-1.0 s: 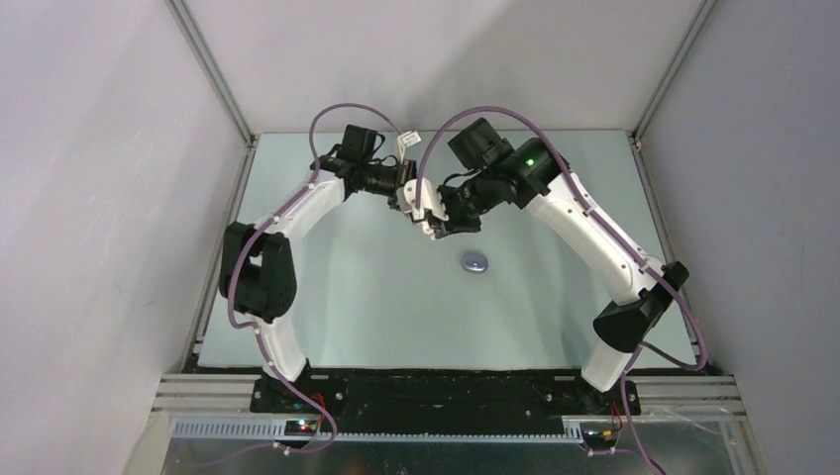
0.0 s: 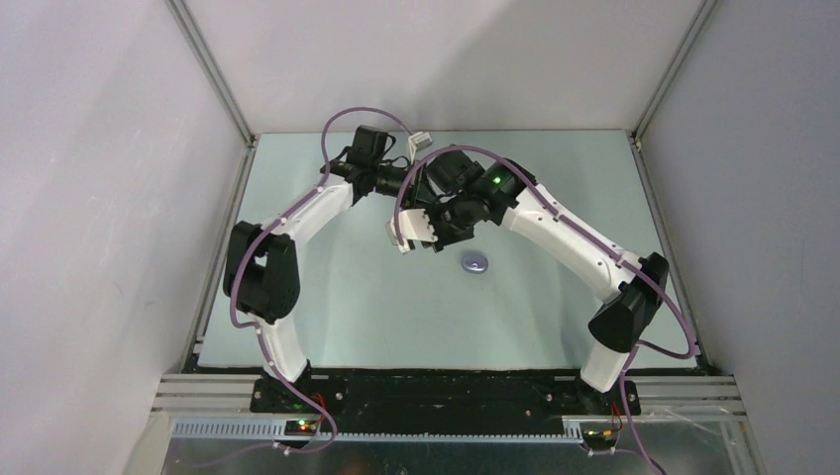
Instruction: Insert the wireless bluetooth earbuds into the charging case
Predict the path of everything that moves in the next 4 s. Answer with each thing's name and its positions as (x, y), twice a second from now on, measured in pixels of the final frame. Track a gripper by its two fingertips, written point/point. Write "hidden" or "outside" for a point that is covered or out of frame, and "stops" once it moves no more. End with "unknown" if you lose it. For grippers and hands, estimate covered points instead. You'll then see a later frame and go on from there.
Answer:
white earbud charging case: hidden hidden hidden hidden hidden (440, 246) (431, 247) (422, 248) (416, 249)
robot's left gripper: (449, 218)/(451, 217) (450, 217)/(451, 216) (450, 217)/(451, 216) (451, 217)/(452, 216) (451, 217)/(453, 216) (440, 242)/(443, 242) (431, 247)/(433, 248) (428, 241)/(430, 242) (411, 205)/(426, 223)
robot's right gripper: (440, 238)/(440, 238) (438, 230)/(438, 230) (442, 229)/(442, 229) (441, 230)/(441, 230) (447, 229)/(444, 214) (490, 221)/(493, 207) (496, 220)/(500, 209) stops

